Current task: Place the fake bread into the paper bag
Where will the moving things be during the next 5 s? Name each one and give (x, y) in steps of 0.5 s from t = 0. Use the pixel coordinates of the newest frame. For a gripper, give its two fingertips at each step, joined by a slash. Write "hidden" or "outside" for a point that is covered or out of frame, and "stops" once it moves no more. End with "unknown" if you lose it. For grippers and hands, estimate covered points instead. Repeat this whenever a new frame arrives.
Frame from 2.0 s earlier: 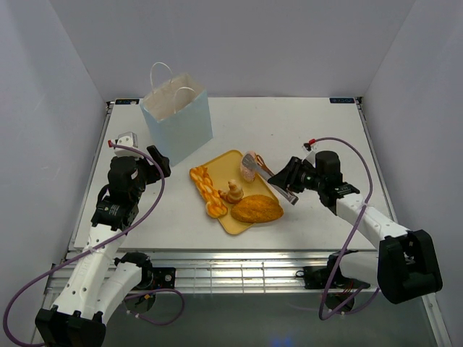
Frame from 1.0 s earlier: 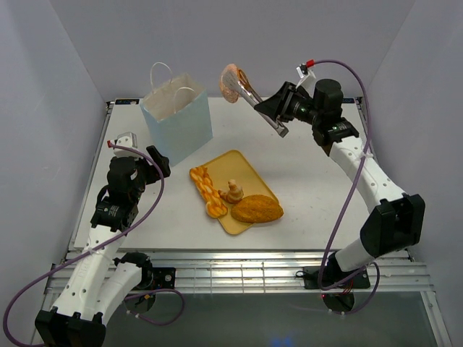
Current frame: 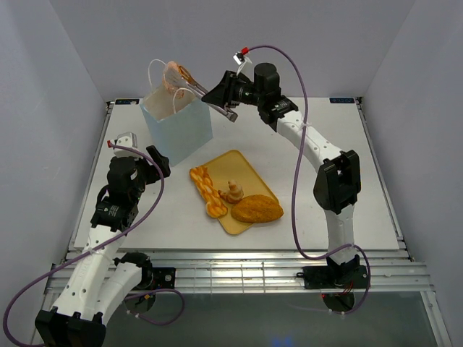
metal tongs: (201, 93) (200, 97) (212, 95) (241, 88) (277, 157) (292, 200) (301, 221) (299, 231) (296, 232) (292, 223) (289, 220)
robot's right gripper: (203, 98)/(207, 98) (201, 105)/(208, 105) (207, 95)/(214, 95) (240, 90)/(247, 90) (276, 161)/(285, 160) (289, 203)/(298, 205) (298, 225)/(307, 229) (296, 233)/(304, 240) (293, 233)/(299, 242) (289, 224)/(293, 232) (285, 222)/(290, 231)

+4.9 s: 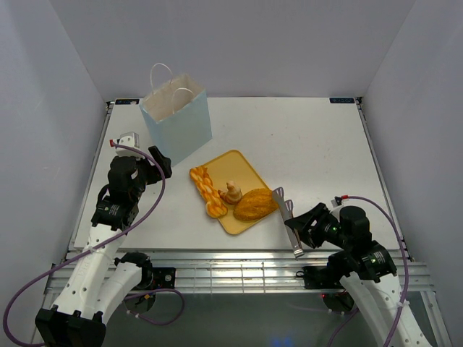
croissant: (231, 194) (231, 194) (231, 194) (232, 197) (236, 203) (240, 205) stops
metal tongs: (289, 220) (288, 224) (287, 223) (285, 213) (278, 199) (279, 195) (286, 208) (290, 216) (294, 220) (293, 222) (289, 220)
robot's right gripper: (285, 222)/(290, 231) (284, 226)/(289, 234) (284, 226)/(288, 231) (284, 217)/(287, 221) (277, 203)/(280, 204) (275, 195)/(278, 196) (284, 210)/(287, 211) (288, 218)/(294, 220) (293, 223)/(300, 226) (291, 225)/(299, 230) (287, 222)/(296, 228)

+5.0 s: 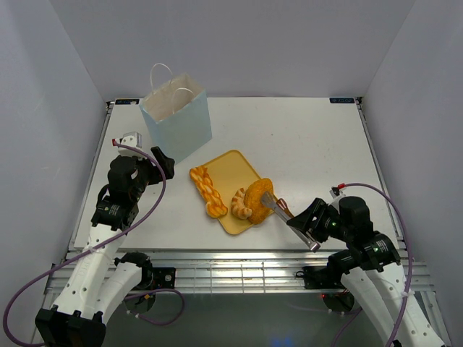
oval orange bread loaf: (258, 201) (258, 201) (257, 199) (253, 193) (251, 182) (247, 158) (231, 102) (207, 69) (183, 70) (170, 74) (168, 83)
croissant: (240, 205) (240, 205) (239, 204) (238, 202) (238, 202) (250, 205) stops
metal tongs: (289, 220) (284, 218) (281, 217) (279, 212) (279, 201) (276, 179) (265, 129) (242, 95) (220, 93) (209, 96) (207, 102)
robot's left gripper: (151, 163)/(173, 160) (151, 163)/(173, 160) (151, 163)/(173, 160) (151, 163)/(173, 160) (151, 163)/(173, 160) (150, 163)/(171, 159) (131, 164)/(153, 156) (126, 168)/(148, 157) (128, 167)/(150, 157) (131, 167)/(153, 158) (132, 166)/(154, 158)
robot's right gripper: (288, 222)/(296, 228) (283, 220)/(291, 227) (280, 220)/(286, 225) (280, 215)/(282, 217) (280, 204)/(282, 205) (278, 183)/(281, 184) (268, 135)/(271, 136) (245, 94)/(247, 94) (225, 91)/(226, 90) (213, 104)/(214, 104) (213, 107)/(214, 106)

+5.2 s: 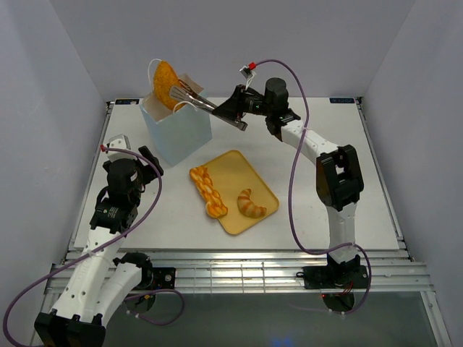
metal tongs: (206, 105) (206, 104) (210, 98) (238, 86) (277, 131) (291, 166) (295, 177) (295, 181) stops
robot's right gripper: (212, 111)/(214, 110) (212, 112)/(214, 110) (212, 109)/(215, 108) (243, 84)/(247, 82) (277, 145)/(284, 145) (290, 169)/(299, 169) (291, 179)/(303, 180) (289, 186)/(304, 186) (287, 177)/(308, 178) (279, 148)/(302, 146) (281, 147)/(305, 145)

